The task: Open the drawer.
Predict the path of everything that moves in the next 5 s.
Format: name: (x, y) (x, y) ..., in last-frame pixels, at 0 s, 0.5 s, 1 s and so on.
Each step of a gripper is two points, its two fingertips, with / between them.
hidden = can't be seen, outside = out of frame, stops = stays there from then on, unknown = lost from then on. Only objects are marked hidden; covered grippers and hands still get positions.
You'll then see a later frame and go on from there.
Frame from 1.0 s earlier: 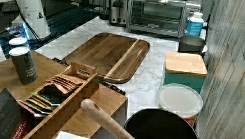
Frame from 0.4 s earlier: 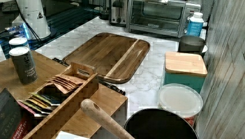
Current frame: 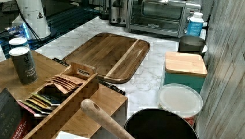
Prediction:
wooden drawer with black handle: (70, 98) (70, 98) (70, 98) (70, 98) (70, 98) (70, 98) (70, 98) (70, 98) (70, 98) (75, 94) (82, 89)
black robot gripper: outside outside outside (97, 48)/(121, 41) (90, 55)/(114, 49) (88, 60)/(110, 54) (87, 64)/(109, 58) (85, 71)/(108, 65) (83, 78)/(106, 73) (87, 79)/(109, 74) (94, 75)/(116, 71)

